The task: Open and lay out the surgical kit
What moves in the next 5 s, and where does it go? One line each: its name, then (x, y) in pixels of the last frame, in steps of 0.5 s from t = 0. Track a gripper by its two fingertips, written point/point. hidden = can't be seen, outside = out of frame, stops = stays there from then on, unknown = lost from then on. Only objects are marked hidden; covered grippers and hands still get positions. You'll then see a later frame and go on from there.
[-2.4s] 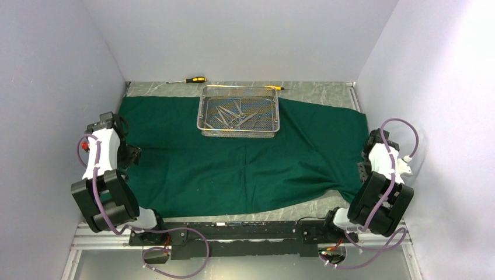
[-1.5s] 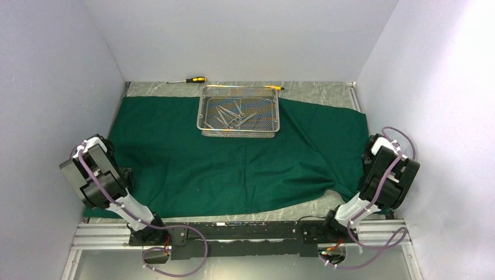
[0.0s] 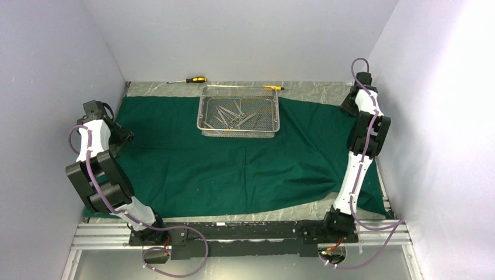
robot's left gripper: (121, 156)/(131, 144) (123, 153)/(134, 141) (123, 150)/(133, 138) (126, 128)/(137, 117) (141, 108)/(155, 100) (133, 114)/(150, 109) (127, 115)/(143, 110) (127, 118)/(144, 112) (127, 150)/(142, 140) (123, 172)/(138, 162) (120, 177)/(134, 166)
robot's right gripper: (342, 113)/(346, 116) (346, 109)/(346, 109) (344, 103)/(345, 104) (347, 97)/(357, 105) (328, 101)/(343, 108) (324, 110)/(338, 115) (338, 110)/(352, 115) (340, 109)/(353, 116) (334, 151)/(342, 158) (335, 168)/(343, 175) (349, 178)/(354, 182)

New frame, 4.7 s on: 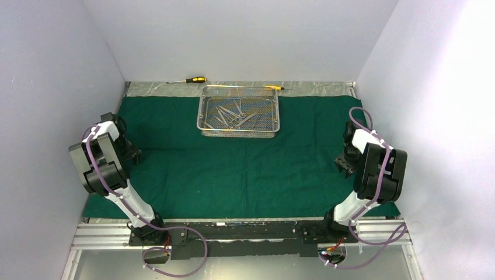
robot's left gripper: (120, 176)/(135, 165) (118, 180)/(131, 168) (111, 168)/(124, 154) (135, 122)/(149, 113) (139, 123)/(152, 114) (139, 124)/(152, 115) (134, 124)/(148, 115) (130, 107)/(145, 99) (148, 102)/(160, 94) (146, 105)/(157, 97) (125, 107)/(138, 99)
robot's right gripper: (342, 172)/(347, 177) (354, 185)/(359, 189) (354, 141)/(360, 149) (337, 107)/(347, 112) (336, 103)/(347, 109) (335, 96)/(349, 103) (341, 99)/(354, 106) (337, 82)/(353, 88) (321, 91)/(334, 97) (319, 99)/(331, 106) (324, 100)/(336, 107)

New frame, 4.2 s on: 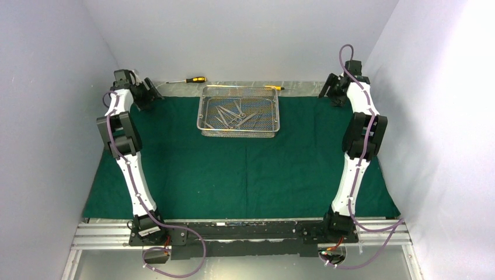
robot's left gripper: (152, 107)/(163, 99) (132, 105)/(144, 97) (127, 106)/(141, 99) (130, 102)/(144, 93) (136, 151)/(149, 140) (126, 169)/(135, 154) (120, 175)/(128, 160) (147, 125)/(160, 114) (187, 120)/(202, 114) (194, 119)/(205, 115) (196, 125)/(206, 122)
robot's right gripper: (319, 98)/(330, 104) (322, 100)/(333, 106) (327, 102)/(339, 108) (336, 126)/(350, 134) (345, 163)/(359, 177) (349, 179)/(358, 194) (356, 184)/(364, 197) (331, 122)/(345, 134) (275, 119)/(289, 124) (274, 129)/(280, 130) (276, 129)/(281, 129)

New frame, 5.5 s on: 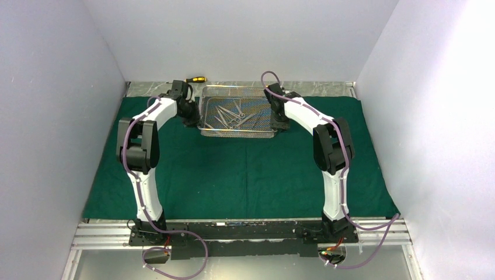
wire mesh instrument tray: (238, 111) (238, 111) (263, 105) (282, 110) (294, 113) (294, 111) (295, 114) stops
flat steel scalpel handle: (258, 120) (258, 119) (281, 114) (299, 119) (310, 122) (309, 120) (309, 121) (312, 121) stops
robot's left gripper: (198, 127)/(202, 125) (201, 125)/(201, 125) (226, 118)/(226, 118) (257, 123)/(257, 123) (258, 123)/(258, 123) (257, 125)/(257, 125) (257, 128)/(257, 128) (257, 132)/(262, 131) (255, 128)/(261, 127) (248, 119)/(253, 119) (239, 111)/(246, 110)
robot's right gripper: (277, 130)/(281, 130) (279, 127)/(280, 127) (308, 123)/(309, 123) (337, 132)/(338, 133) (336, 132)/(337, 133) (335, 129)/(336, 129) (335, 130)/(337, 130) (337, 128)/(344, 130) (339, 128)/(346, 130) (339, 130)/(344, 131) (339, 133)/(343, 135)

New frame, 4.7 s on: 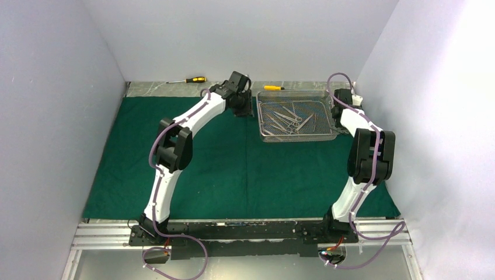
flat steel scalpel handle: (315, 122) (315, 122) (314, 122) (313, 121) (313, 121) (313, 121) (313, 121) (313, 121) (314, 121) (315, 121) (327, 120)
robot's left gripper: (247, 116)/(253, 115) (229, 111)/(235, 109) (221, 111)/(228, 109) (217, 111)/(223, 109) (210, 109)/(216, 107) (191, 102)/(205, 96) (175, 98)/(195, 92) (174, 96)/(194, 91) (176, 97)/(195, 91) stops
robot's right gripper: (340, 131)/(344, 133) (340, 134)/(340, 134) (338, 136)/(339, 136) (337, 134)/(338, 134) (333, 132)/(341, 137) (333, 117)/(342, 123) (308, 107)/(314, 111) (310, 118)/(316, 121) (312, 120)/(318, 122) (314, 119)/(314, 119) (321, 100)/(321, 100)

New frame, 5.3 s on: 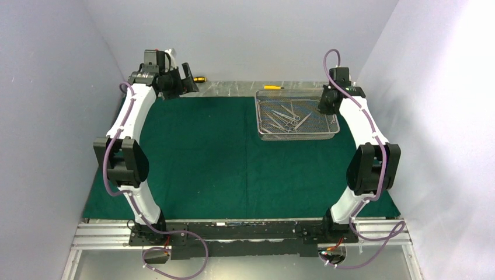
flat steel scalpel handle: (329, 120) (299, 141) (278, 125) (266, 115) (258, 121) (251, 126) (242, 129) hidden hidden hidden hidden
robot's left gripper: (180, 95)/(198, 90) (198, 108)/(211, 101) (241, 103)/(247, 98) (254, 104)/(258, 100) (257, 106)/(257, 106) (251, 106)/(251, 106) (235, 120)/(235, 120) (229, 124)/(229, 124) (227, 127)/(228, 127) (217, 129)/(230, 114) (216, 127)/(228, 115)
robot's right gripper: (321, 112)/(321, 112) (297, 135)/(297, 135) (275, 118)/(275, 118) (263, 112)/(263, 112) (257, 116)/(257, 116) (255, 108)/(263, 114) (238, 127)/(250, 122) (232, 137)/(239, 133) (233, 136)/(233, 136) (245, 144)/(245, 144) (296, 175)/(296, 175)

